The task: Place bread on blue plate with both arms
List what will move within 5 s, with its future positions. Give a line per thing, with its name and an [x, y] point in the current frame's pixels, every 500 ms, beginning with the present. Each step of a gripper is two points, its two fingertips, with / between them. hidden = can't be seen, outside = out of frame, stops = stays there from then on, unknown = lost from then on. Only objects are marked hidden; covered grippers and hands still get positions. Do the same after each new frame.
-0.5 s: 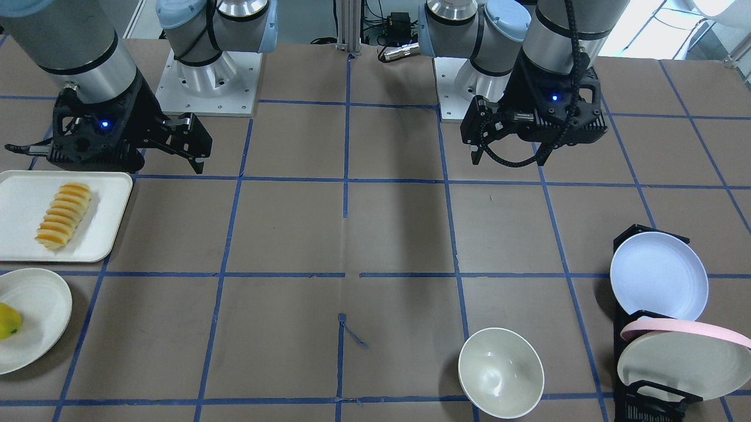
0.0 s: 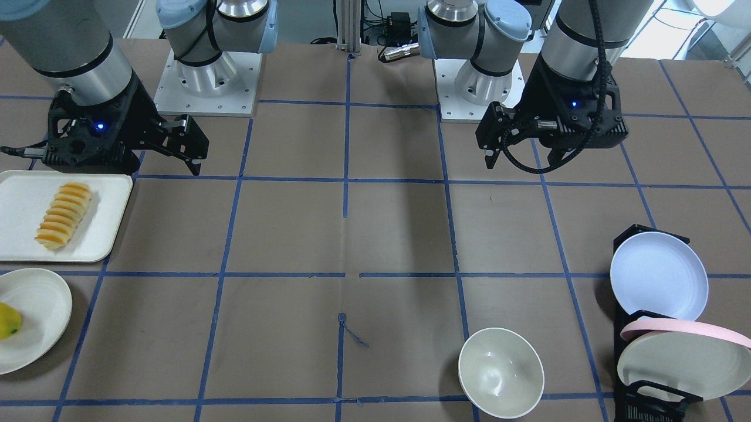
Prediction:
striped bread loaf: [63, 215] [63, 215] [63, 215] [63, 215] [63, 215] [63, 215] [63, 215] [63, 215] [59, 214] [49, 213] [39, 213]
blue plate: [658, 277] [658, 277] [658, 277] [658, 277] [658, 277] [658, 275] [656, 265] [654, 254] [610, 253] [513, 262] [416, 272]
robot's left gripper: [548, 164]/[491, 165] [604, 175]/[551, 182] [684, 195]/[647, 214] [719, 232]/[692, 256] [711, 247]/[689, 270] [699, 250]/[684, 267] [690, 259]/[690, 259] [702, 248]/[702, 248] [656, 214]/[656, 214] [539, 237]/[539, 237] [431, 266]/[431, 266]
robot's right gripper: [196, 170]/[136, 170] [195, 170]/[134, 170] [187, 169]/[125, 168] [173, 182]/[116, 186] [108, 209]/[58, 208] [94, 212]/[48, 208] [84, 204]/[40, 201] [89, 217]/[47, 214] [83, 217]/[42, 215] [58, 217]/[46, 216] [37, 213]/[30, 213]

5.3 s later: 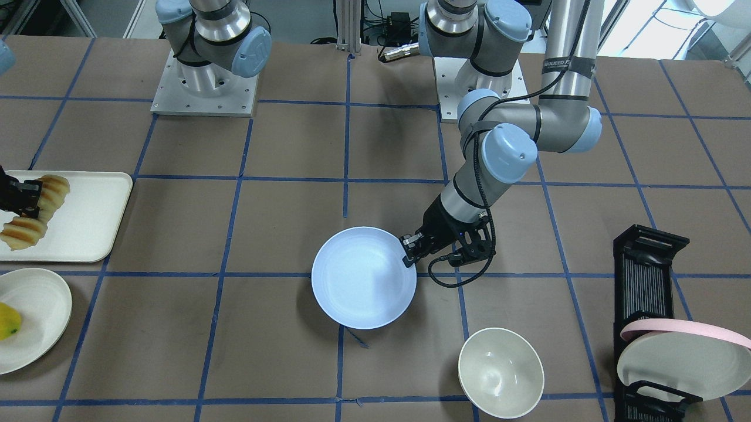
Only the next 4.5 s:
striped bread loaf: [34, 212] [98, 226] [163, 239] [227, 252] [290, 257] [344, 262] [344, 265] stops
blue plate: [364, 277] [357, 275] [351, 273] [345, 272] stops
robot's left gripper: [407, 264]/[407, 264] [387, 260]/[387, 260] [420, 242]/[385, 247] [482, 153]/[429, 153] [503, 108]/[446, 106] [526, 103]/[470, 104] [526, 119]/[471, 119] [531, 121]/[476, 122] stops
robot's right gripper: [37, 213]/[32, 214] [63, 216]/[58, 216] [113, 223]/[107, 224] [227, 251]/[222, 251] [321, 257]/[316, 257] [344, 259]/[339, 258] [353, 265]/[313, 265] [249, 244]/[194, 245] [214, 181]/[154, 182] [201, 181]/[140, 184]

